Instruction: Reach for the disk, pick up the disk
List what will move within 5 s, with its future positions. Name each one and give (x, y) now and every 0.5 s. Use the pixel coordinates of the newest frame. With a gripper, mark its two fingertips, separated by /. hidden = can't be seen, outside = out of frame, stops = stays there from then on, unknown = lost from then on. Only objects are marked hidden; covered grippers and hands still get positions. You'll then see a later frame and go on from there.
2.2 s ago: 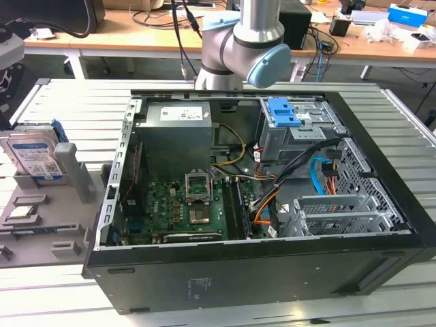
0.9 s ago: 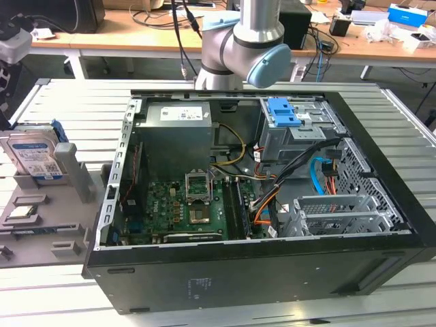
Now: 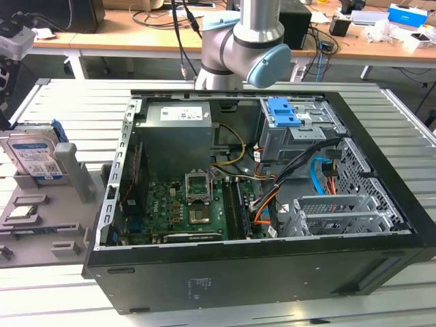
gripper: (2, 128)/(2, 128) (2, 128)/(2, 129) (2, 128)/(2, 129) (2, 129)/(1, 129) (1, 129)/(1, 129) (1, 129)/(1, 130) (1, 129)/(1, 130) (4, 125)/outside (8, 119)/outside (9, 117)/outside (10, 117)/outside

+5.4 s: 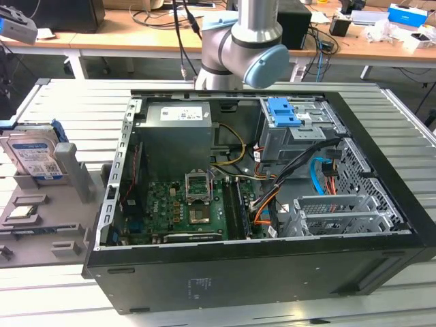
gripper: (9, 117)/outside (13, 117)/(1, 134) (16, 122)/(5, 139) (19, 127)/(9, 144) (22, 132)/(12, 149) (24, 136)/(14, 152) (24, 136)/(15, 153) (24, 138)/(16, 152) stops

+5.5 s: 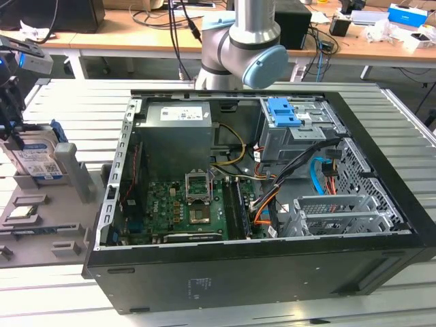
hard disk in blue caddy: (37, 155) (35, 148) (33, 142) (31, 138) (28, 133) (26, 127) (25, 122) (22, 116) (20, 111) (18, 103) (15, 96)
gripper: (22, 139)/(16, 149) (19, 133)/(13, 143) (15, 127)/(8, 137) (10, 120)/(4, 130) (8, 115)/(1, 126) (4, 110)/outside (1, 104)/outside outside outside outside outside

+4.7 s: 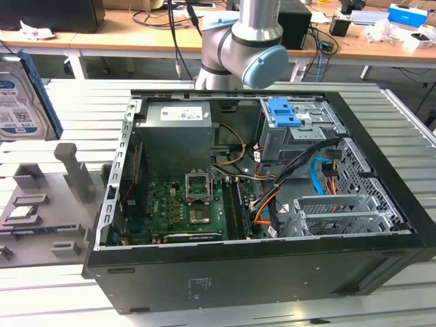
hard disk in blue caddy: (16, 99) (14, 93) (12, 86) (10, 78) (9, 72) (7, 65) (6, 59) (5, 53) (4, 47) (4, 41) (3, 37)

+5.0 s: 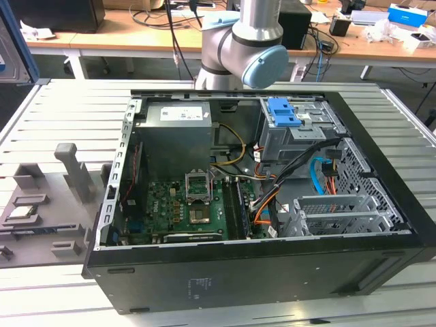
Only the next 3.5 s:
hard disk in blue caddy: (3, 37) (3, 33) (3, 30) (2, 27) (2, 27) (5, 26) (9, 24) (12, 23)

